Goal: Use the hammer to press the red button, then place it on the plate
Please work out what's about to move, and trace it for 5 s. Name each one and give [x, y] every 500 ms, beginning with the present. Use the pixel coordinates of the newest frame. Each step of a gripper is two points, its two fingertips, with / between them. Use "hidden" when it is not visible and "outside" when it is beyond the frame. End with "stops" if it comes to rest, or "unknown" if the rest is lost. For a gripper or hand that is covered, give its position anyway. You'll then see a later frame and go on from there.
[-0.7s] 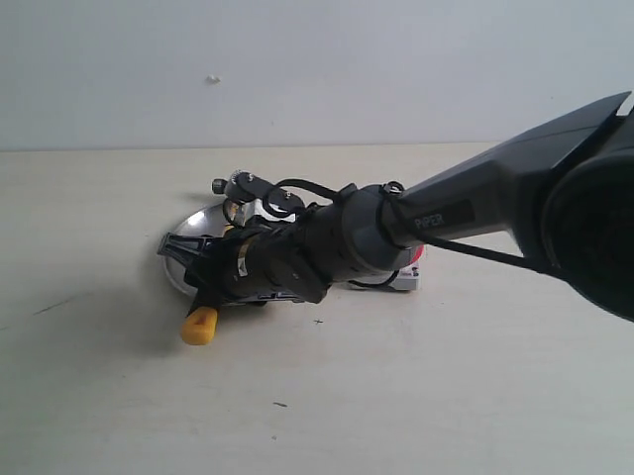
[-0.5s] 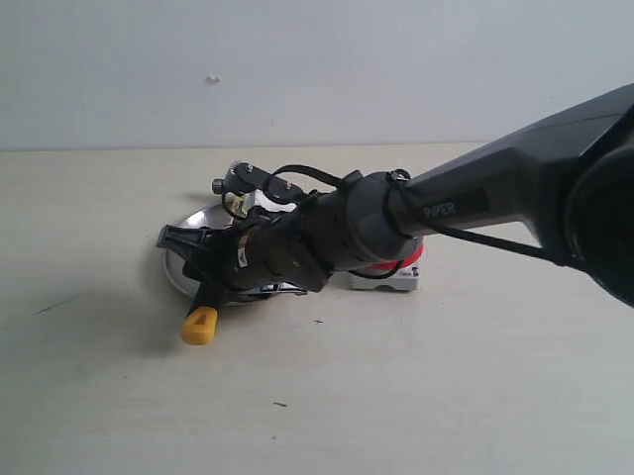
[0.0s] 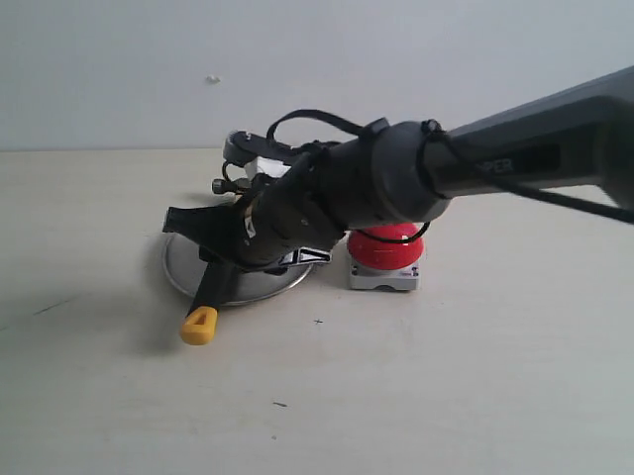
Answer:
robot's right gripper: [203, 249]/[243, 259] [254, 209]/[254, 209] [480, 339]/[480, 339] [516, 328]/[517, 328] [515, 329]/[516, 329] [621, 275]/[621, 274] outside outside outside outside outside

